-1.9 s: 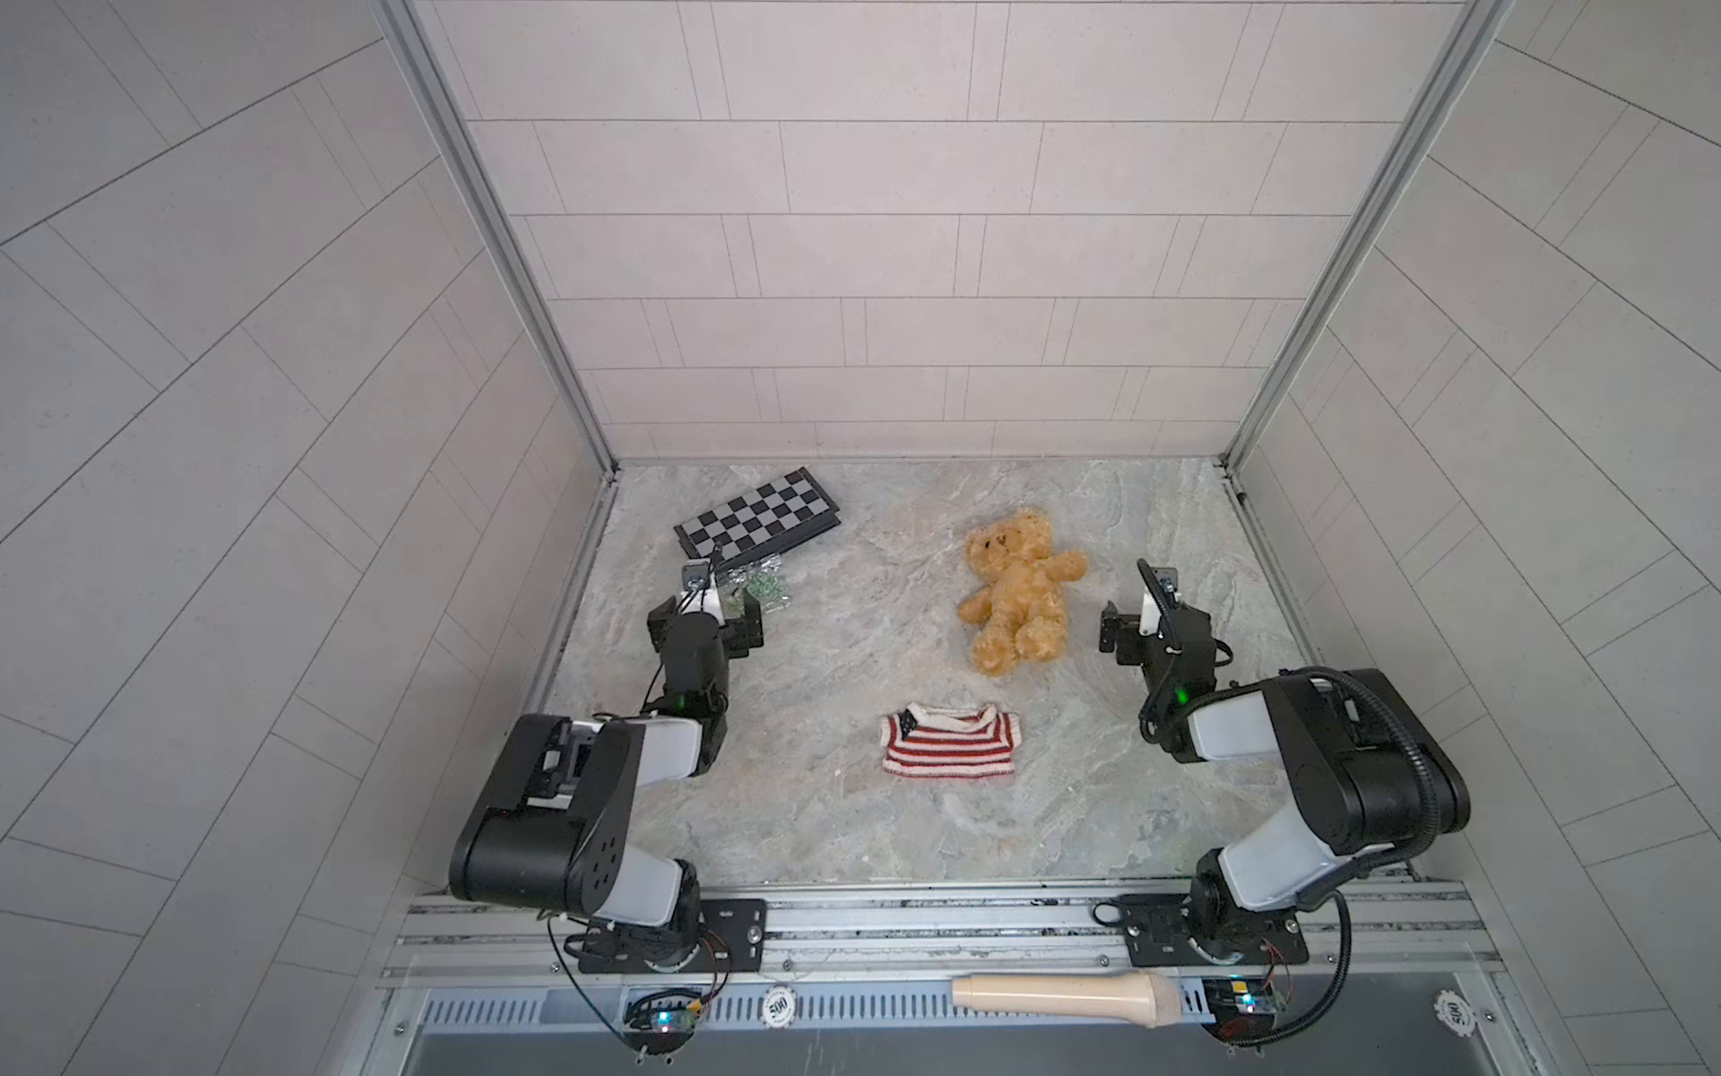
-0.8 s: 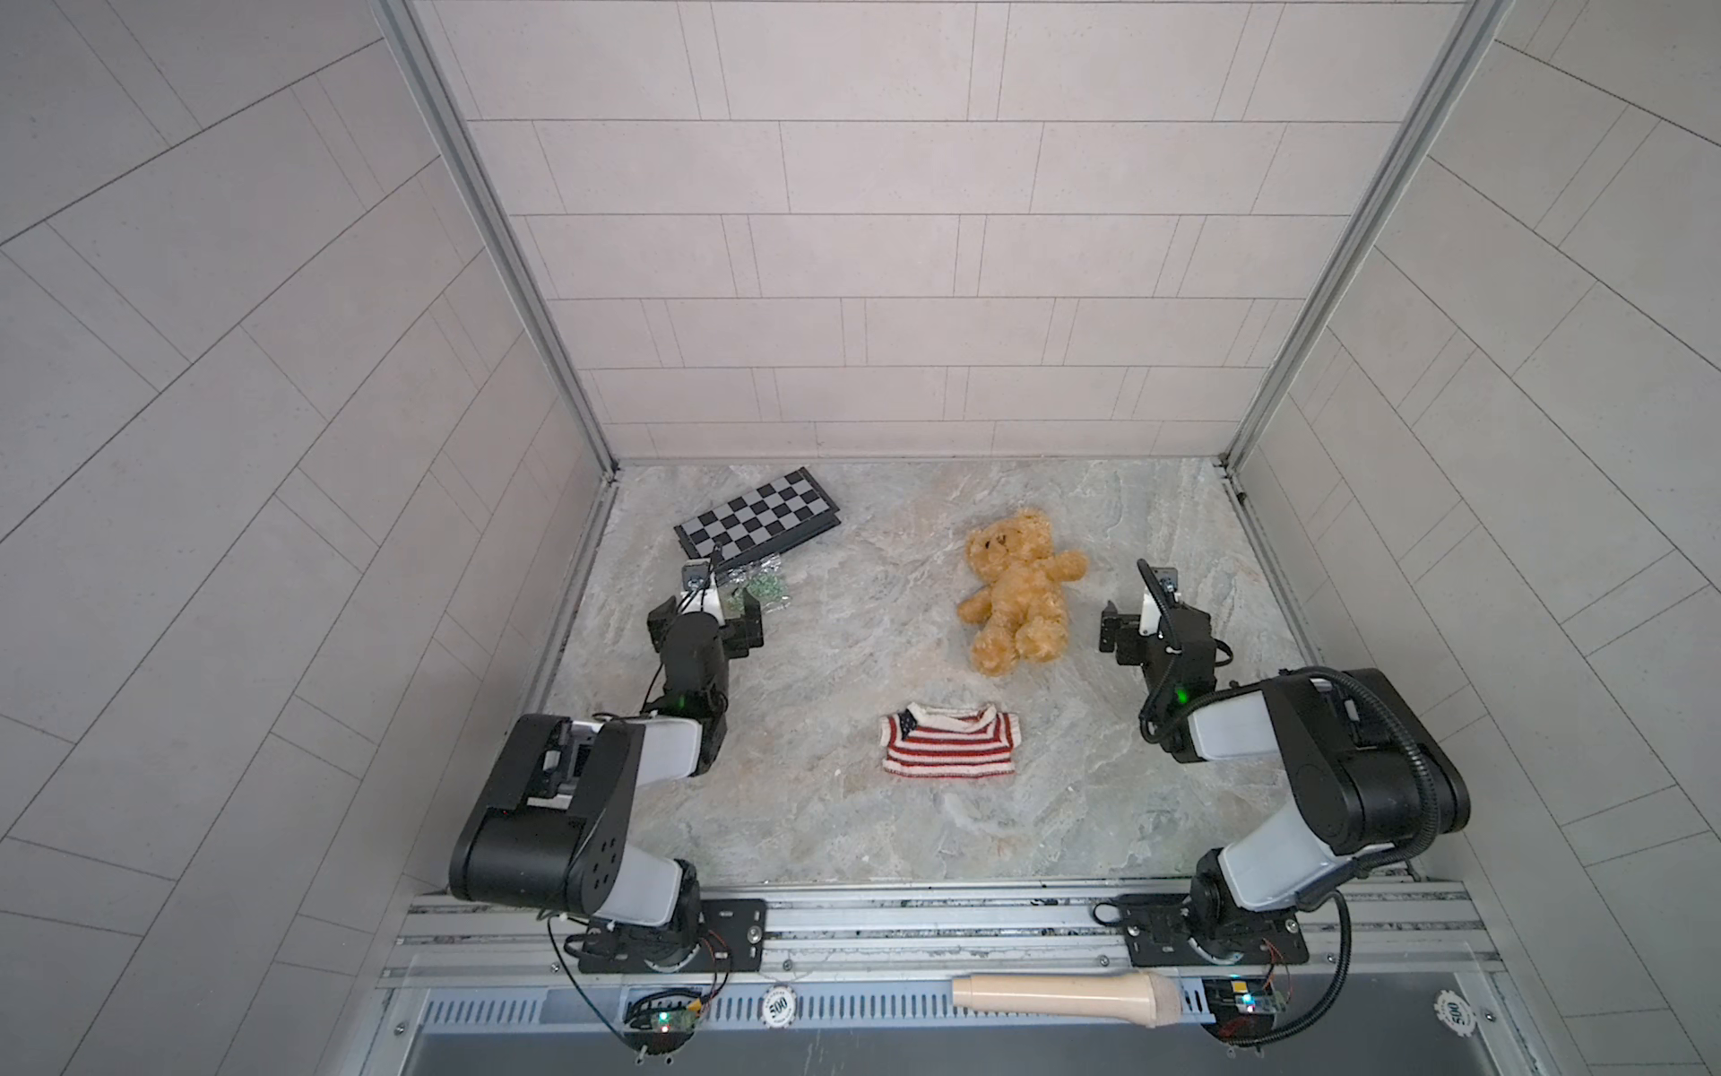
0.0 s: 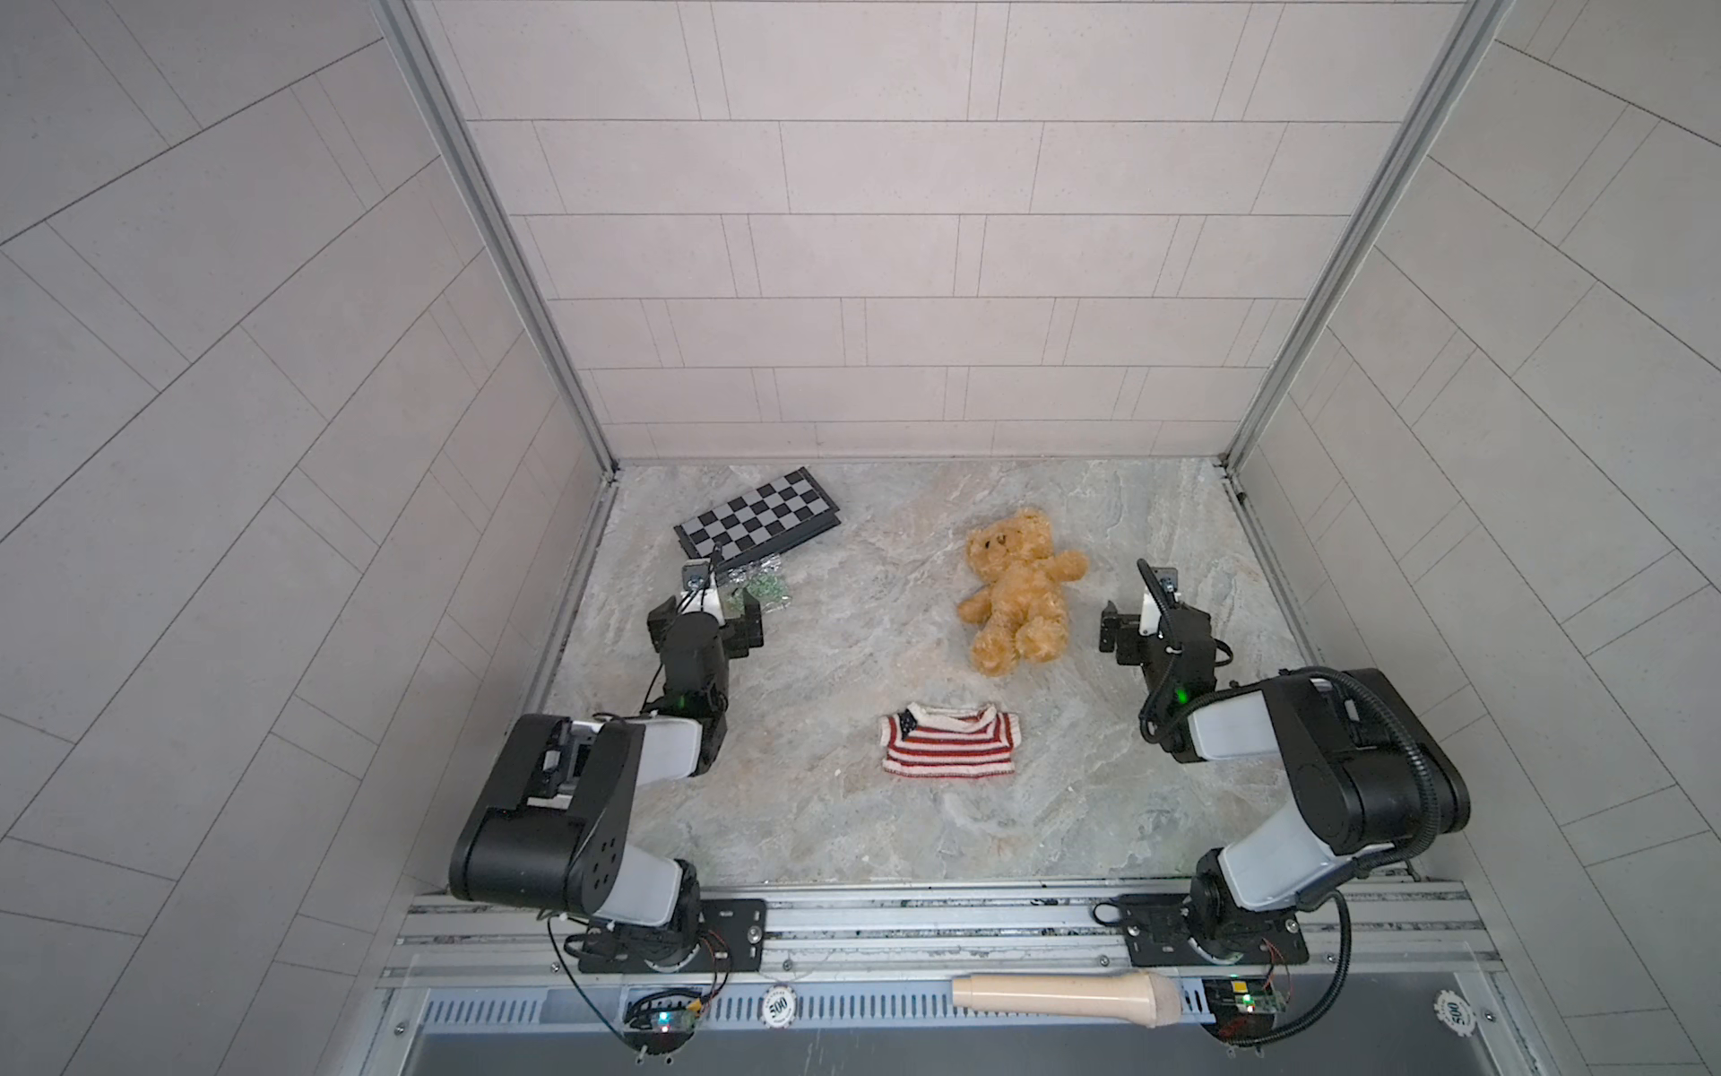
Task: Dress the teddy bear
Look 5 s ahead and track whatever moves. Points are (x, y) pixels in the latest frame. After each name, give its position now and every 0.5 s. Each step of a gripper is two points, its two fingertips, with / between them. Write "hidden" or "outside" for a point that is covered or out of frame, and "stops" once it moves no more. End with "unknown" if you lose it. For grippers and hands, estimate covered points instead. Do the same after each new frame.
brown teddy bear: (1019, 589) (1019, 589) (1019, 589) (1019, 589) (1018, 600) (1016, 610) (1023, 613) (1046, 618) (1051, 619) (1019, 589) (915, 657)
left gripper: (659, 608)/(750, 603) (659, 594)/(753, 589) (674, 587)/(761, 582) (822, 613)/(844, 641) (893, 621)/(886, 666) (898, 615)/(890, 662) (881, 615)/(873, 664) (877, 620)/(866, 671) (877, 621)/(866, 672) (841, 601)/(828, 652) (808, 591)/(799, 642)
right gripper: (1108, 611)/(1183, 611) (1113, 605)/(1194, 605) (1131, 575)/(1209, 580) (1040, 613)/(1059, 586) (1015, 647)/(1009, 608) (1027, 661)/(1021, 621) (1029, 668)/(1024, 630) (1039, 678)/(1035, 643) (1051, 683)/(1048, 651) (1021, 668)/(1019, 633) (917, 734)/(908, 703)

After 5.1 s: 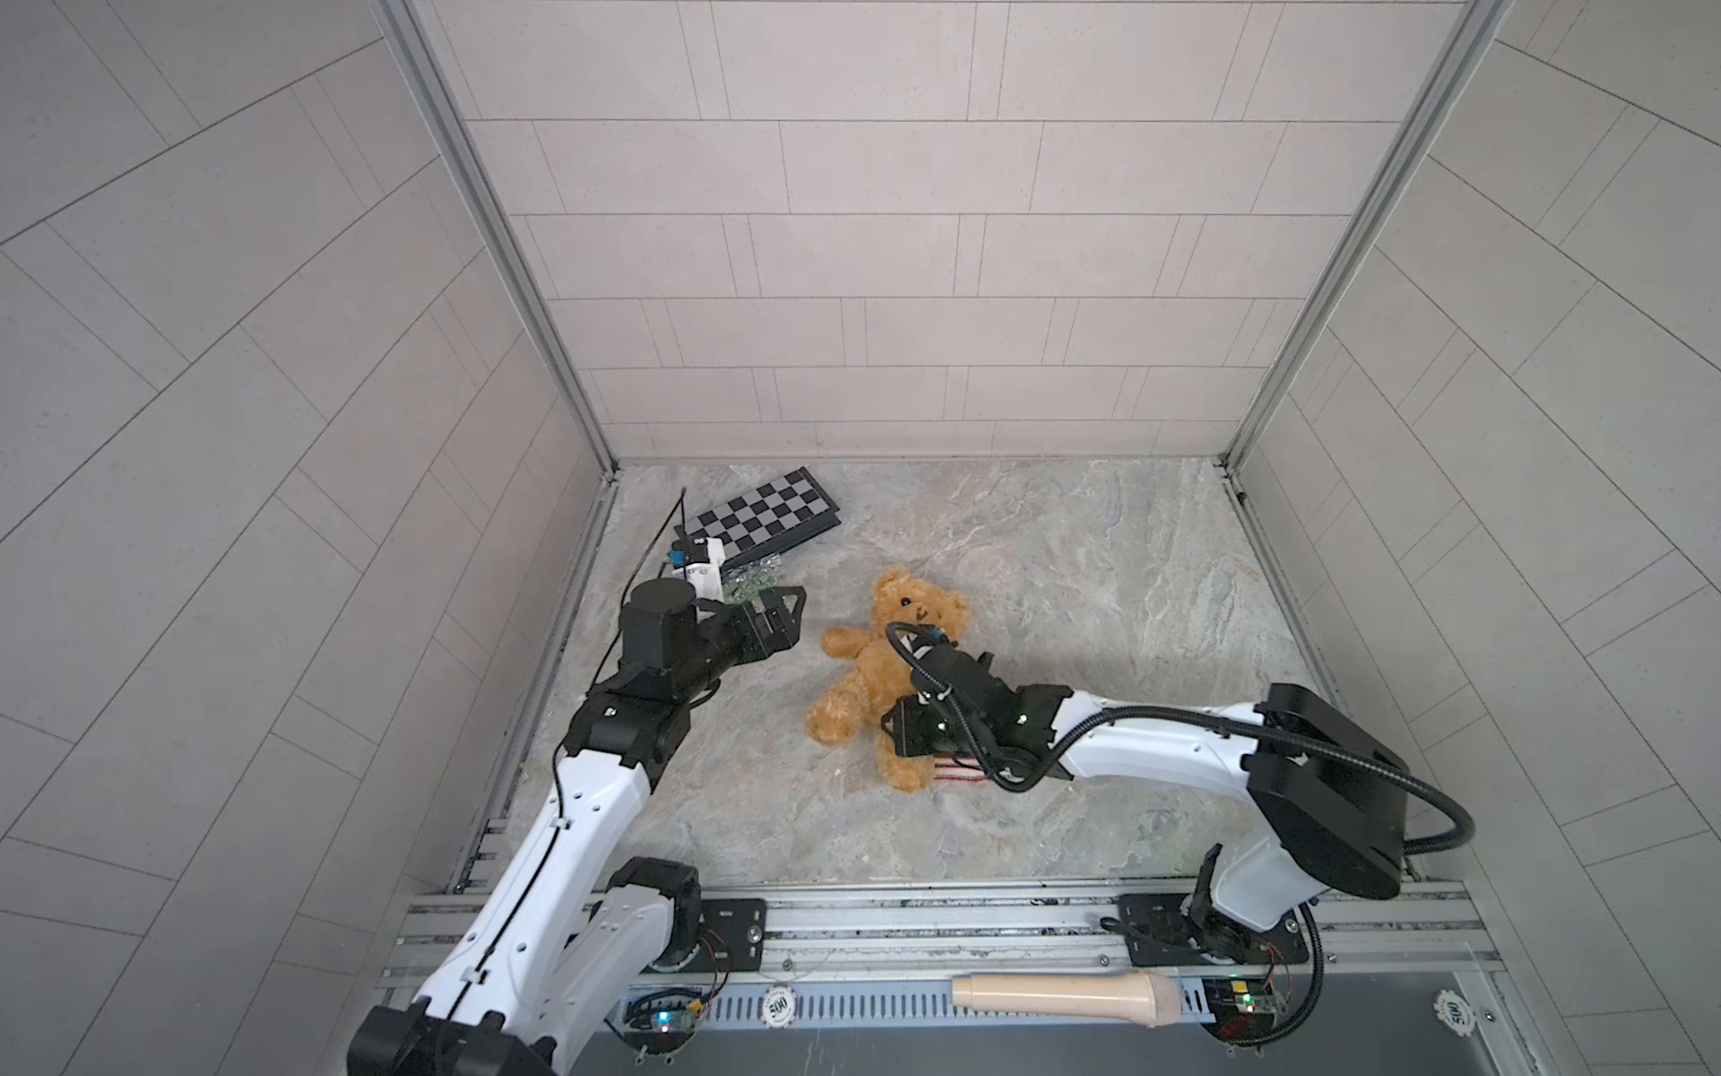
brown teddy bear: (893, 672) (860, 691) (877, 691) (890, 697) (890, 697) (887, 697) (888, 698) (891, 698) (893, 697) (884, 702) (866, 714)
red and white striped sweater: (949, 745) (949, 748) (957, 751) (961, 753) (971, 748) (1009, 737) (1028, 729) stops
left gripper: (801, 589)/(793, 640) (801, 594)/(796, 646) (831, 613)/(826, 662) (898, 654)/(887, 699) (897, 654)/(887, 700) (891, 656)/(883, 703) (893, 659)/(882, 706) (900, 656)/(886, 704) (891, 650)/(877, 702) (872, 652)/(860, 703) (870, 655)/(858, 706)
right gripper: (895, 748)/(885, 718) (852, 767)/(834, 742) (925, 751)/(906, 718) (1004, 745)/(991, 709) (1005, 735)/(994, 703) (1051, 738)/(1045, 705) (1073, 728)/(1070, 690) (1032, 712)/(1019, 672) (951, 730)/(930, 696) (914, 746)/(889, 715) (926, 740)/(895, 706)

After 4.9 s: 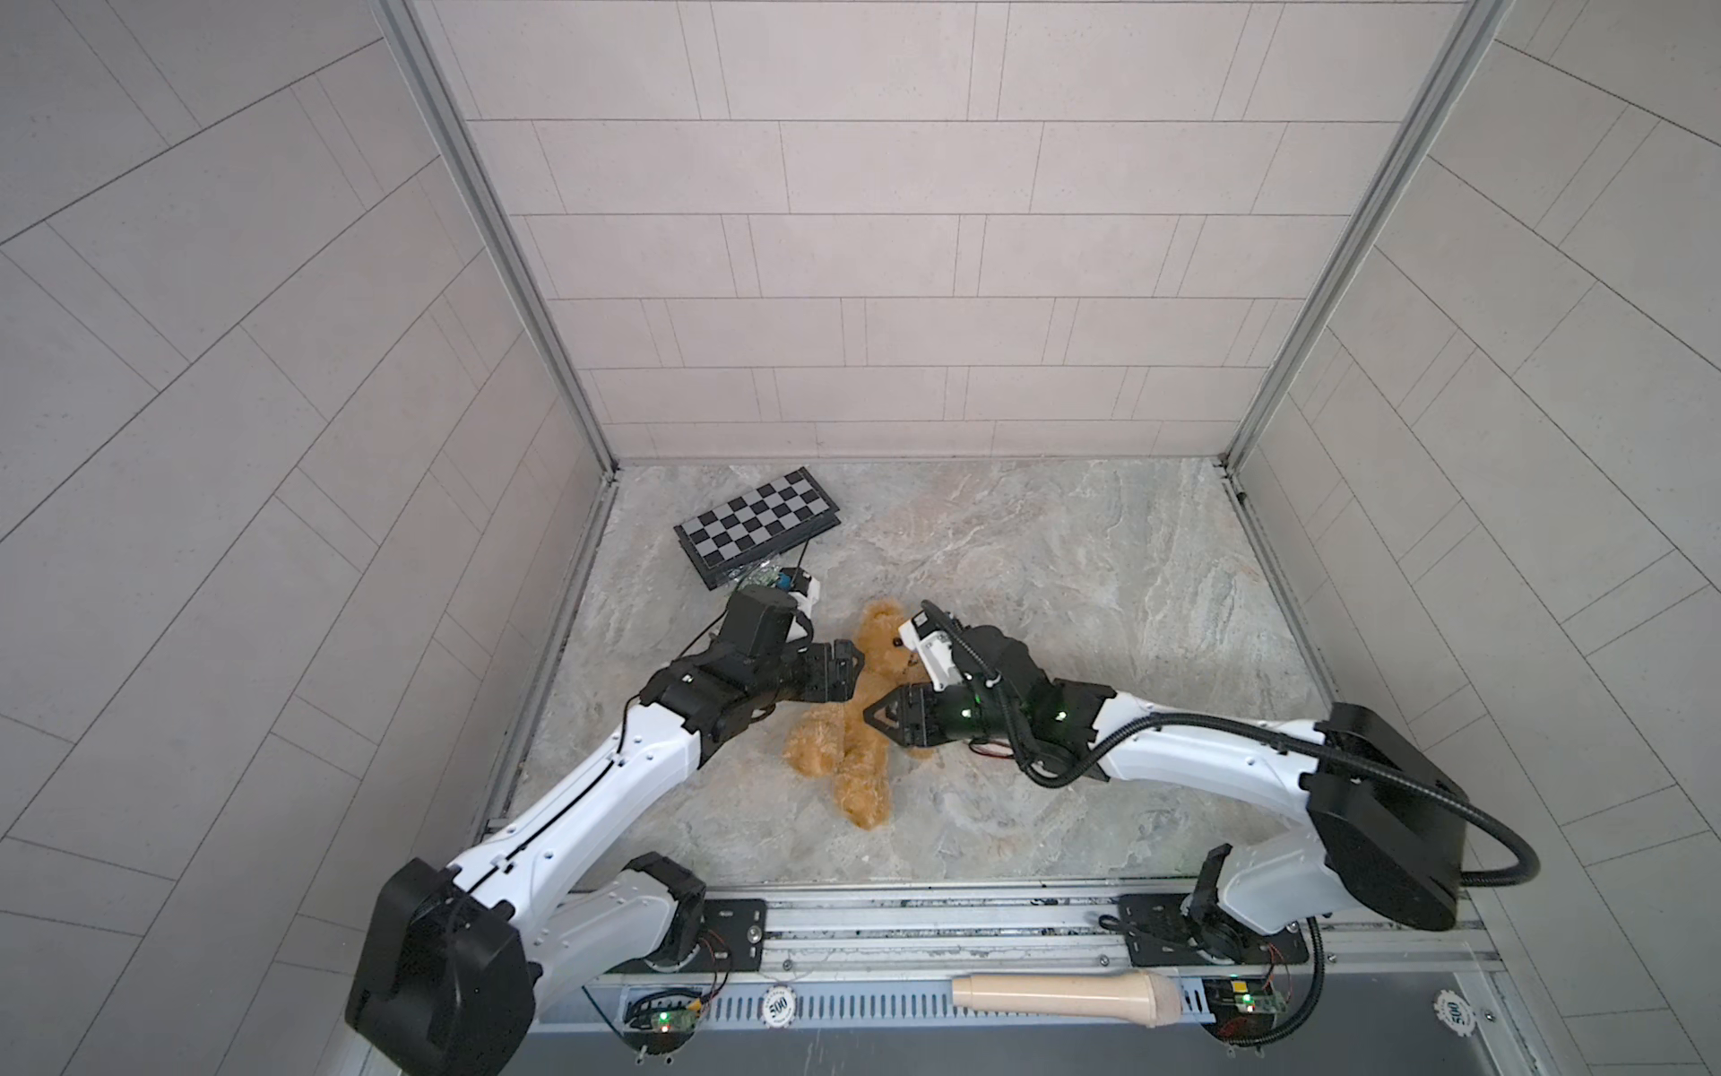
brown teddy bear: (866, 713) (869, 721) (869, 721) (866, 710) (866, 706) (857, 699) (843, 690) (829, 681) (820, 683) (816, 702) (810, 716)
red and white striped sweater: (1030, 729) (1030, 729) (1030, 729) (1030, 729) (1030, 729) (1023, 728) (1011, 728) (1000, 727) (987, 721) stops
left gripper: (858, 648)/(847, 699) (920, 681)/(904, 732) (925, 691)/(909, 737) (917, 691)/(901, 734) (890, 693)/(876, 732) (868, 689)/(856, 729) (849, 681)/(840, 725) (830, 673)/(824, 720) (820, 675)/(814, 723) (816, 692)/(810, 741) (811, 704)/(805, 753)
right gripper: (898, 742)/(866, 713) (1038, 729)/(1014, 681) (1051, 742)/(1027, 694) (1054, 745)/(1030, 697) (1023, 745)/(997, 701) (997, 742)/(972, 700) (972, 738)/(951, 696) (948, 733)/(931, 693) (945, 724)/(927, 685) (964, 731)/(943, 695) (973, 742)/(951, 707)

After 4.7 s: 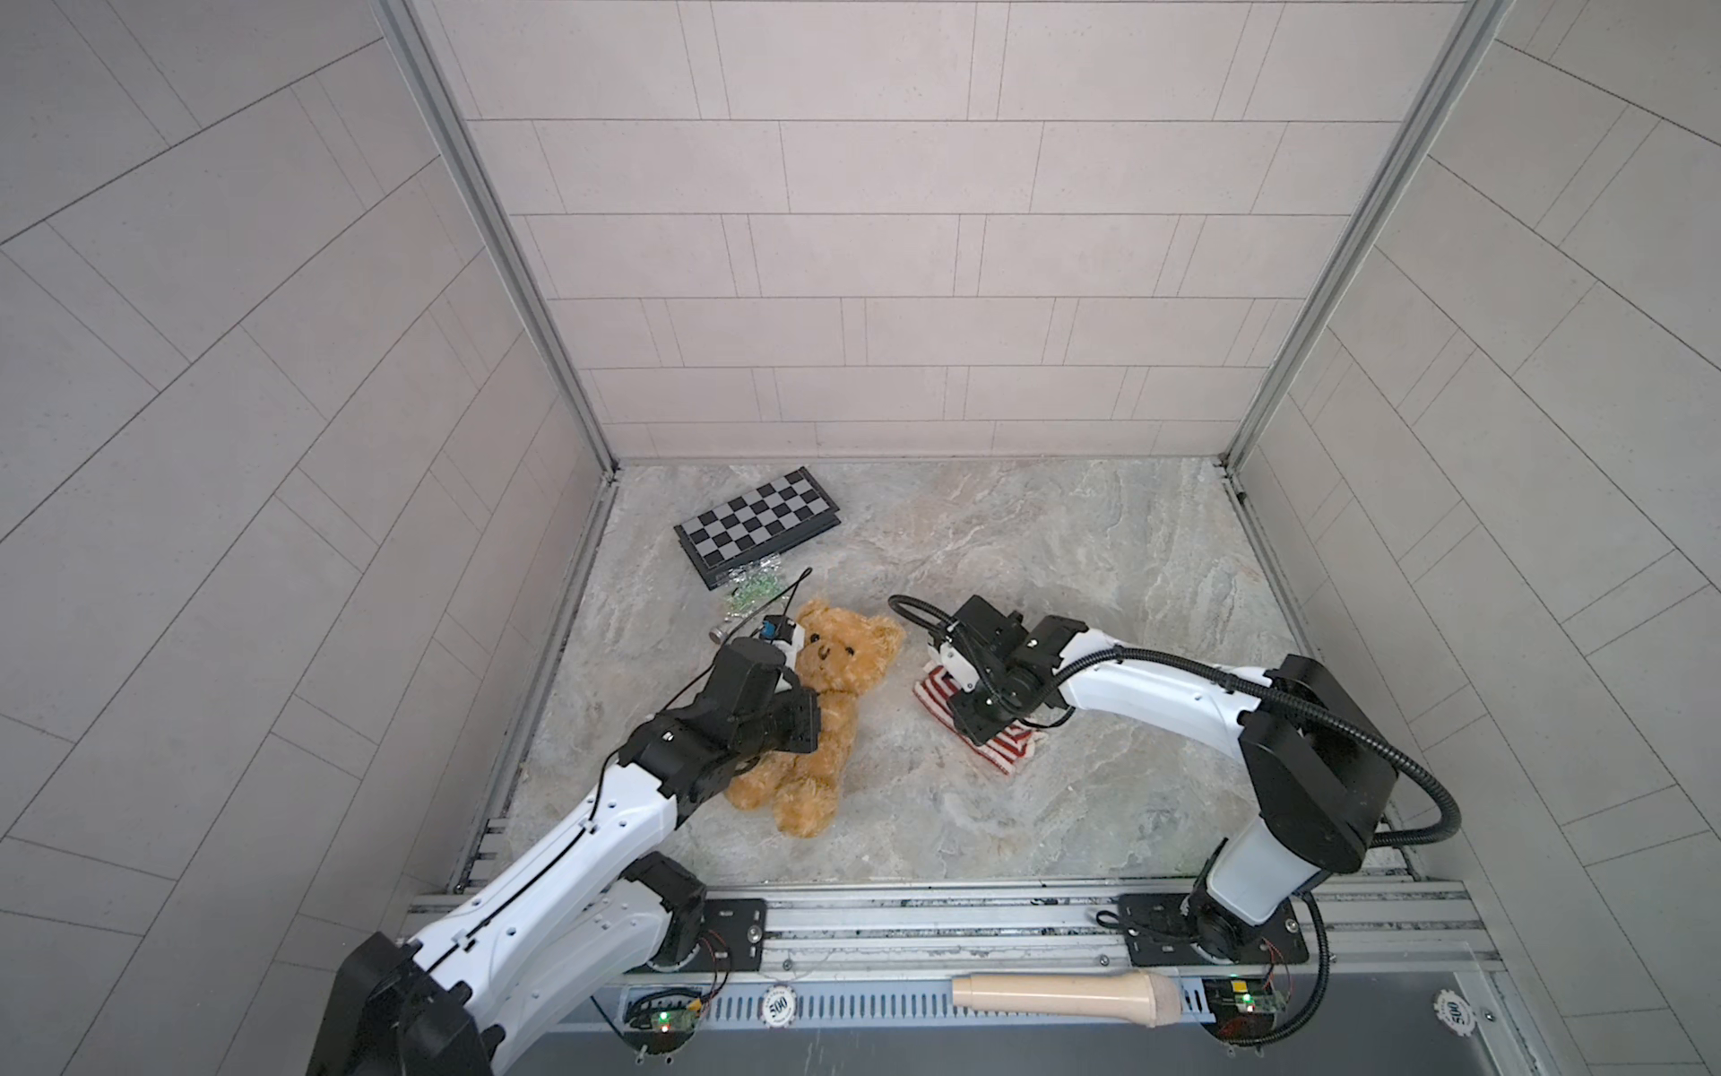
brown teddy bear: (815, 713) (807, 717) (799, 722) (815, 757) (846, 812) (883, 827) (893, 832) (896, 828) (899, 814) (903, 808) (895, 793)
left gripper: (815, 702)/(809, 751) (808, 705)/(803, 755) (801, 709)/(796, 759) (820, 742)/(808, 794) (856, 796)/(834, 847) (891, 816)/(865, 862) (903, 819)/(876, 863) (906, 813)/(880, 857) (907, 797)/(883, 842) (915, 799)/(891, 842) (905, 789)/(884, 833)
right gripper: (973, 740)/(952, 705) (972, 744)/(951, 709) (971, 749)/(950, 714) (981, 751)/(958, 716) (997, 753)/(973, 716) (1007, 764)/(978, 724) (1016, 777)/(980, 732) (1024, 788)/(982, 740) stops

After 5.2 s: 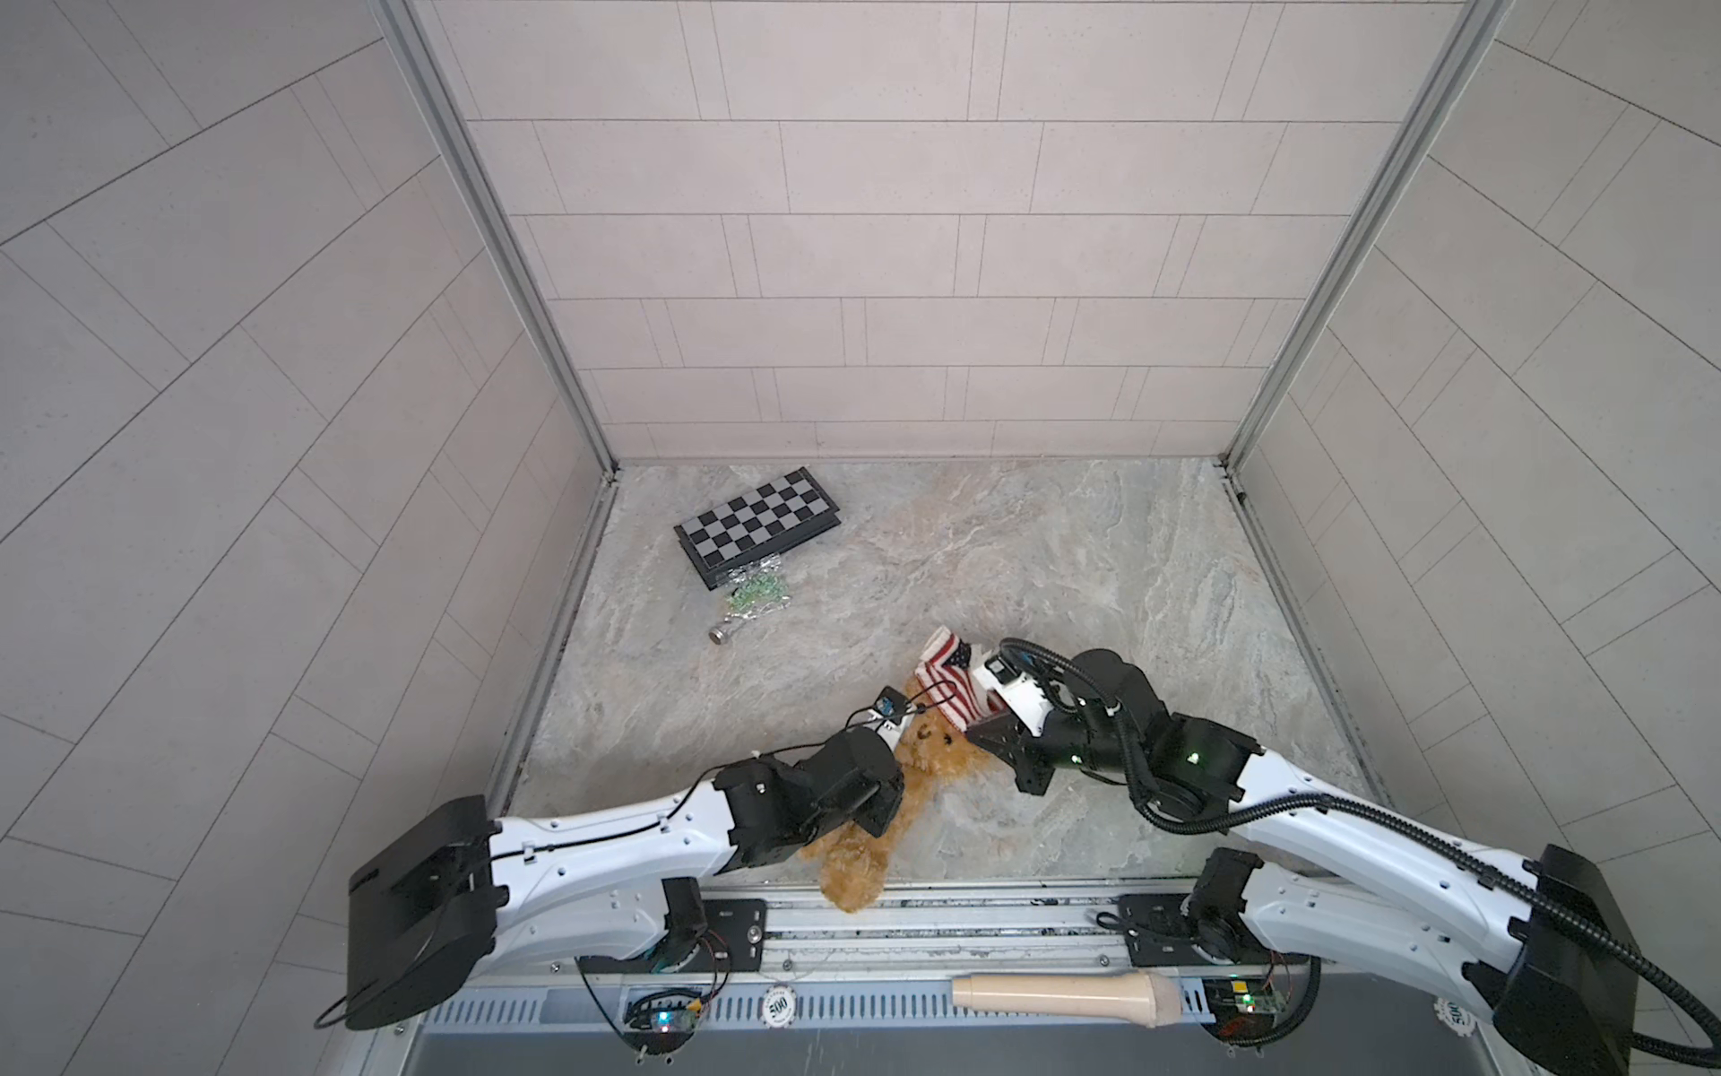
brown teddy bear: (890, 785) (886, 765) (886, 747) (889, 735) (893, 738) (886, 744) (872, 752) (843, 774) (815, 797) (816, 811) (816, 822)
red and white striped sweater: (957, 681) (951, 651) (948, 627) (944, 614) (939, 625) (925, 634) (887, 646) (869, 660) (869, 672) (897, 688) (914, 695)
left gripper: (898, 783)/(879, 829) (871, 751)/(877, 811) (859, 739)/(872, 803) (852, 736)/(869, 800) (853, 740)/(869, 805) (861, 748)/(871, 808) (863, 760)/(866, 813) (843, 773)/(840, 824) (821, 785)/(813, 837) (826, 795)/(814, 846) (825, 805)/(813, 856)
right gripper: (1027, 788)/(968, 734) (1018, 784)/(950, 721) (1015, 805)/(938, 730) (1035, 802)/(961, 719) (1086, 744)/(1037, 663) (1025, 752)/(975, 690) (1000, 746)/(959, 695) (959, 737)/(926, 701) (935, 728)/(911, 700) (967, 736)/(948, 704) (977, 745)/(950, 711)

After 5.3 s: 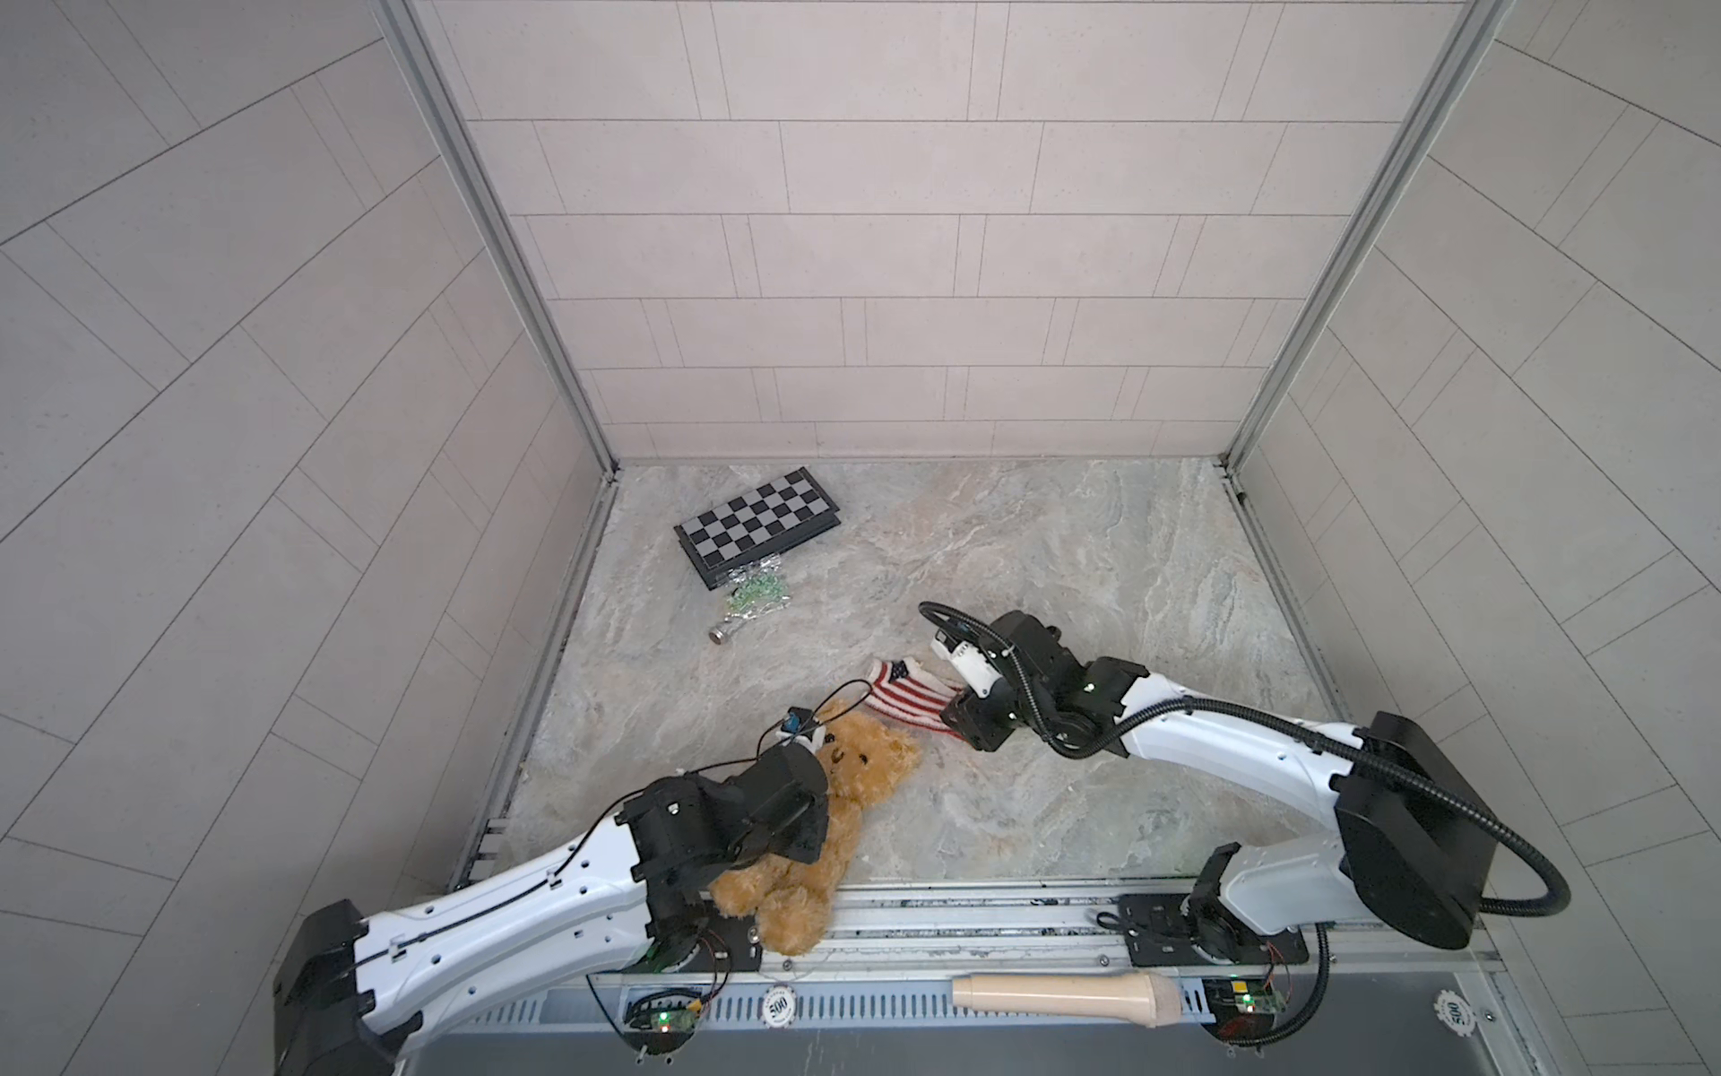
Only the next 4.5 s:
brown teddy bear: (815, 829) (806, 833) (806, 835) (820, 845) (854, 851) (869, 841) (871, 824) (871, 812) (877, 801) (885, 772)
red and white striped sweater: (920, 697) (917, 703) (917, 704) (919, 699) (918, 704) (920, 715) (922, 713) (922, 710) (930, 687) (944, 656)
left gripper: (823, 810)/(812, 861) (809, 814)/(801, 863) (810, 816)/(801, 864) (833, 822)/(817, 870) (863, 835)/(840, 886) (876, 828)/(853, 879) (882, 807)/(862, 856) (885, 796)/(866, 845) (874, 793)/(868, 839) (860, 764)/(887, 812)
right gripper: (979, 748)/(947, 713) (954, 755)/(917, 726) (955, 753)/(921, 720) (958, 748)/(931, 715) (966, 755)/(937, 713) (978, 765)/(944, 721) (982, 776)/(946, 727) (984, 783)/(947, 729) (993, 786)/(940, 729) (1016, 780)/(949, 710)

